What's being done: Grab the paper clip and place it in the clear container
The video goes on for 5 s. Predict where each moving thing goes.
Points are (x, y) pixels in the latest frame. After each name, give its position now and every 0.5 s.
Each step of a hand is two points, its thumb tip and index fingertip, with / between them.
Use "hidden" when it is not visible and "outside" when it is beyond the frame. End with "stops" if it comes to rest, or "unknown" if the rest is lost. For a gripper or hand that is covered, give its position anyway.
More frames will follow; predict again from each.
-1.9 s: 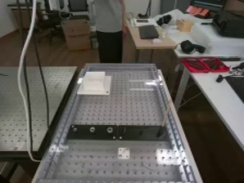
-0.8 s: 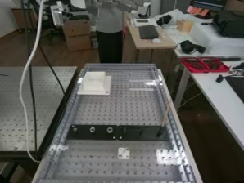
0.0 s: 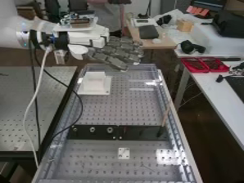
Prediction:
five-fingered robot hand: (105, 57)/(140, 43) (104, 80)/(129, 73) (107, 105)/(121, 95) (112, 122)/(123, 114) (118, 136)/(127, 129) (121, 143)/(129, 137) (123, 148)/(131, 144) (124, 152)/(131, 148) (123, 153)/(130, 151) (124, 152)/(130, 150) (125, 152)/(130, 151)
human hand in black glove on the left: (124, 2)/(131, 2) (124, 11)/(132, 11) (125, 19)/(133, 17) (128, 24)/(135, 23) (131, 28)/(137, 27) (132, 32)/(138, 31) (133, 34)/(138, 34) (134, 36)/(139, 35) (134, 37)/(139, 37) stops
bare human hand on the right: (123, 32)/(123, 37) (120, 29)/(120, 33) outside outside outside outside outside outside outside outside outside

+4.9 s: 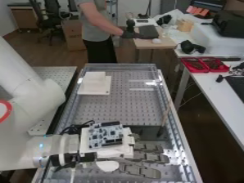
five-fingered robot hand: (125, 153)/(131, 151) (124, 152)/(128, 151) (123, 152)/(128, 151) (123, 152)/(127, 151) (123, 153)/(126, 152) (123, 149)/(126, 148) (122, 139)/(125, 138) (120, 129)/(124, 127) (117, 80)/(120, 79) (120, 57)/(123, 56) (125, 57)/(128, 57)
human hand in black glove on the left: (136, 38)/(140, 37) (135, 38)/(139, 37) (135, 38)/(139, 37) (136, 39)/(139, 38) (136, 40)/(139, 39) (136, 36)/(138, 36) (133, 28)/(137, 27) (131, 19)/(135, 17) (129, 10)/(132, 9) (129, 10)/(132, 8) (130, 14)/(133, 13)

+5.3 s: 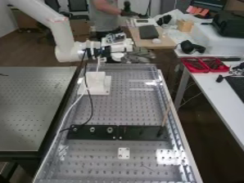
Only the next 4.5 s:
five-fingered robot hand: (127, 62)/(130, 62) (133, 75)/(136, 75) (133, 79)/(144, 76) (127, 61)/(147, 55) (118, 53)/(142, 45) (114, 46)/(141, 36) (111, 41)/(141, 30) (110, 43)/(141, 30) (109, 42)/(141, 28) (108, 42)/(140, 27)
human hand in black glove on the left: (132, 16)/(135, 16) (135, 22)/(138, 21) (133, 19)/(140, 19) (129, 7)/(136, 6) (127, 2)/(135, 1) outside outside outside outside outside
bare human hand on the right: outside outside outside (141, 30)/(147, 31) (141, 32)/(148, 32) (140, 32)/(147, 32) (136, 31)/(141, 32) (124, 29)/(125, 33) outside outside

